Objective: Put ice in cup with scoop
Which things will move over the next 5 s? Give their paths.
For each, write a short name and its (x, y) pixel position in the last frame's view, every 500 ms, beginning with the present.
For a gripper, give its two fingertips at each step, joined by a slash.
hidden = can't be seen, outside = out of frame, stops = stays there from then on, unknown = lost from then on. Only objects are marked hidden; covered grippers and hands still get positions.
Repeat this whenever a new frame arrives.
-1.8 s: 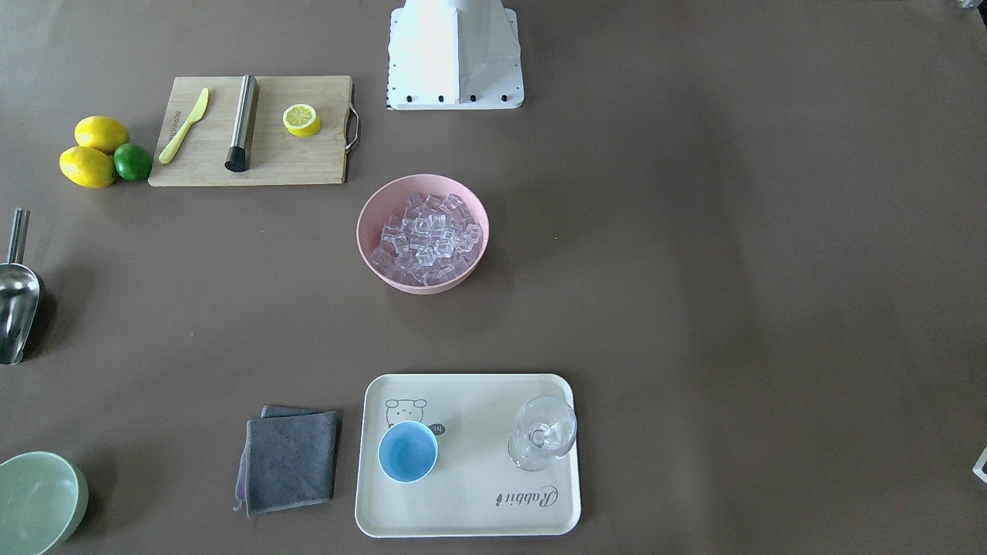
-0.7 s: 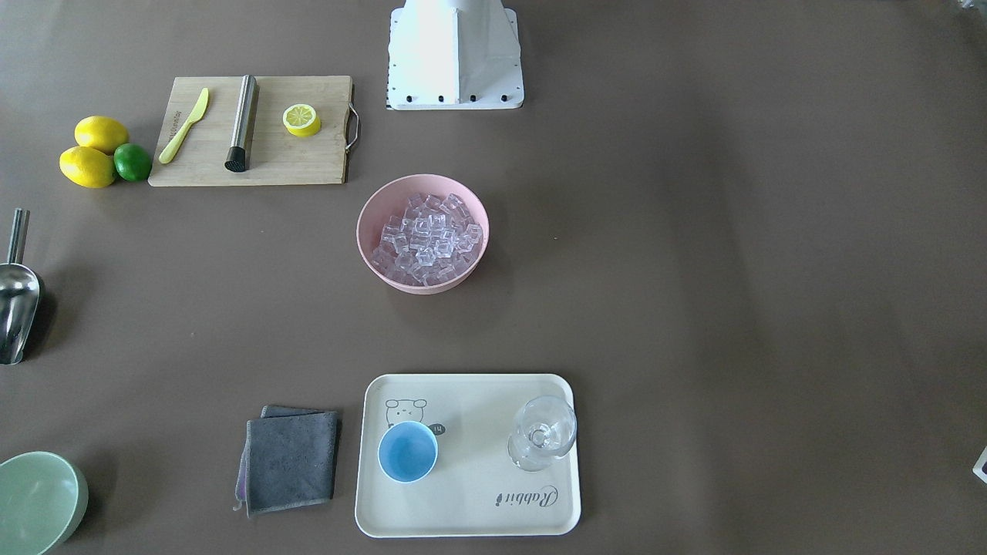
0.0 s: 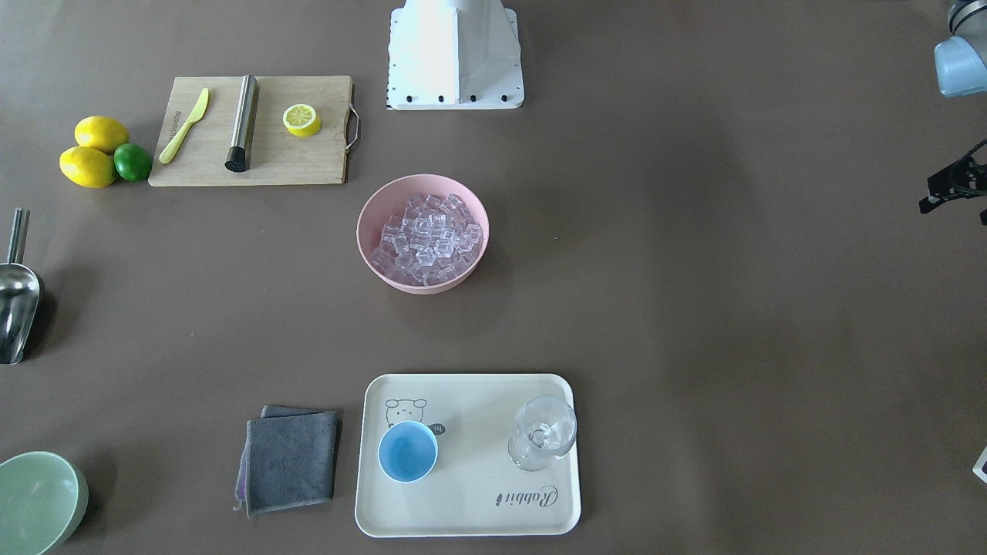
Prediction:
robot's left gripper: (985, 218)/(928, 207) (884, 244)/(832, 218) (731, 255)/(691, 215) (654, 242)/(624, 195) (623, 243)/(597, 194) (566, 254)/(549, 205) (542, 275)/(534, 228) (519, 284)/(515, 237) (495, 274)/(488, 229) stops
robot's right gripper: outside outside outside (15, 213)/outside (24, 221)/outside (35, 232)/outside (45, 235)/outside (43, 238)/(11, 245) (38, 235)/(25, 238) (23, 225)/(9, 228) (12, 224)/outside

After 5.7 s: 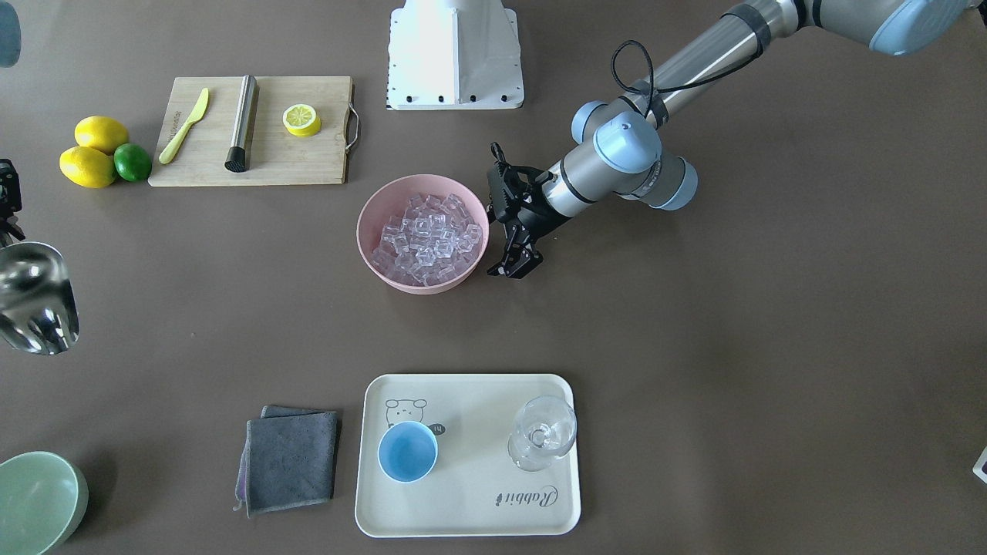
metal scoop: (28, 287) (143, 261) (222, 246) (279, 233) (321, 213) (330, 219) (339, 225) (353, 228) (372, 227) stops
robot's left gripper: (488, 275)/(479, 229) (495, 270)/(487, 224) (500, 262)/(493, 217) (508, 264)/(500, 219) (510, 266)/(501, 221) (509, 267)/(499, 221) (502, 269)/(492, 223) (493, 271)/(483, 225) stops
robot's right gripper: (24, 236)/(8, 244) (101, 225)/(88, 236) (153, 213)/(145, 226) (203, 216)/(198, 229) (244, 199)/(243, 213) (260, 200)/(260, 213) (259, 203)/(259, 217) (283, 209)/(283, 223) (300, 205)/(301, 218) (312, 206)/(311, 218) (310, 216)/(309, 228)

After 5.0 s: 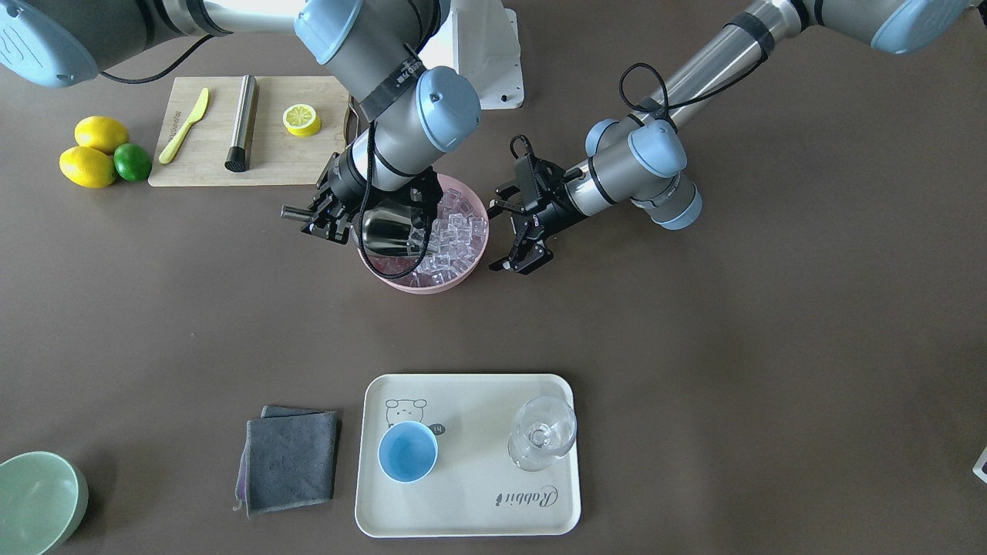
metal scoop: (379, 230) (377, 236) (375, 241) (383, 247) (379, 245) (363, 237) (330, 266) (277, 336) (259, 386) (302, 399) (337, 405)
small portion of clear ice cubes: (424, 240) (421, 245) (419, 250) (419, 254) (405, 251) (379, 243) (341, 271) (289, 338) (256, 381) hidden hidden
robot's left gripper: (489, 270)/(478, 223) (488, 269)/(477, 223) (487, 269)/(477, 223) (486, 268)/(476, 223) (487, 269)/(477, 224) (488, 270)/(477, 224) (488, 270)/(477, 224) (494, 272)/(483, 227) (534, 278)/(514, 233) (622, 282)/(587, 242) (762, 303)/(706, 274)
robot's right gripper: (310, 216)/(309, 228) (319, 228)/(317, 240) (308, 232)/(305, 242) (318, 244)/(314, 254) (323, 240)/(318, 249) (325, 225)/(319, 234) (258, 243)/(248, 254) (207, 279)/(194, 289) (234, 320)/(219, 329) (260, 326)/(244, 335) (290, 305)/(275, 315)

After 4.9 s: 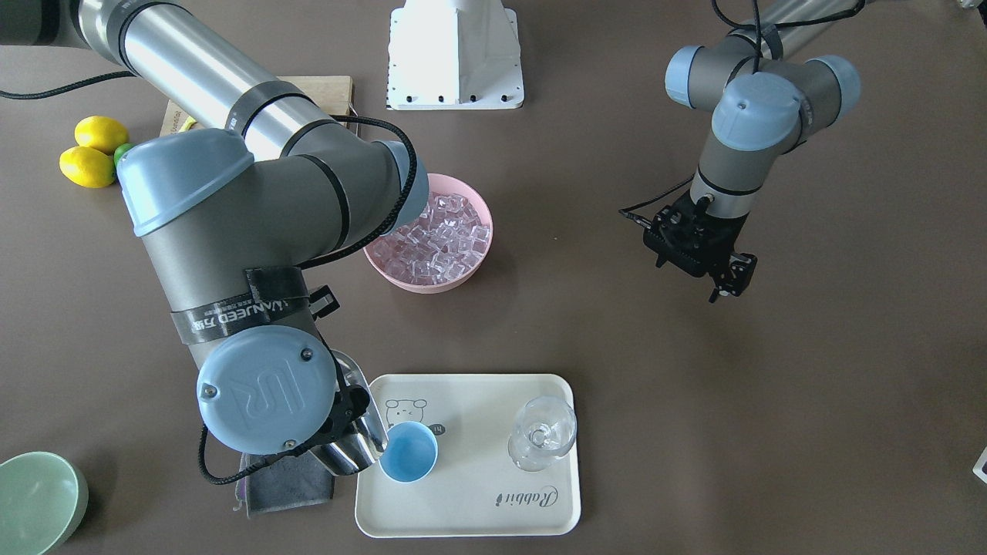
metal scoop: (333, 409) (348, 395) (352, 388) (355, 384) (355, 381) (293, 368) (180, 343) (96, 324) (52, 313) (35, 301) (58, 294)
robot's left gripper: (712, 299)/(663, 267) (867, 290)/(802, 270) (966, 245)/(903, 234) outside outside outside outside outside stops
robot's right gripper: (285, 310)/(270, 319) (293, 301)/(278, 310) (297, 296)/(283, 306) (302, 288)/(288, 297) (304, 286)/(290, 296) (271, 310)/(255, 320) (190, 298)/(172, 304) (87, 228)/(70, 232) (49, 241)/(33, 242) (76, 234)/(62, 234) (97, 232)/(84, 232)

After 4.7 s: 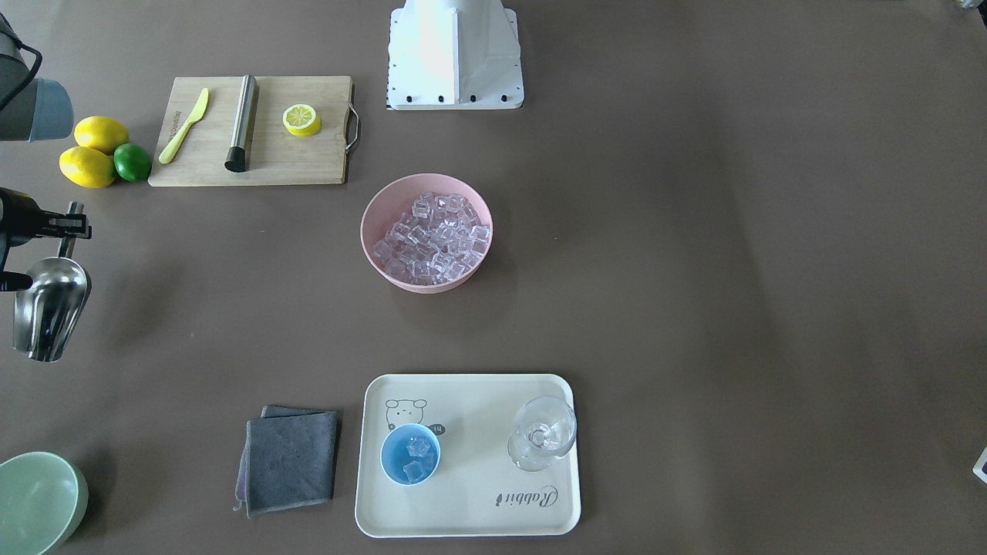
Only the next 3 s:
robot's right gripper: (92, 231)/(79, 231) (98, 234)/(85, 234) (110, 239)/(60, 240) outside outside outside outside

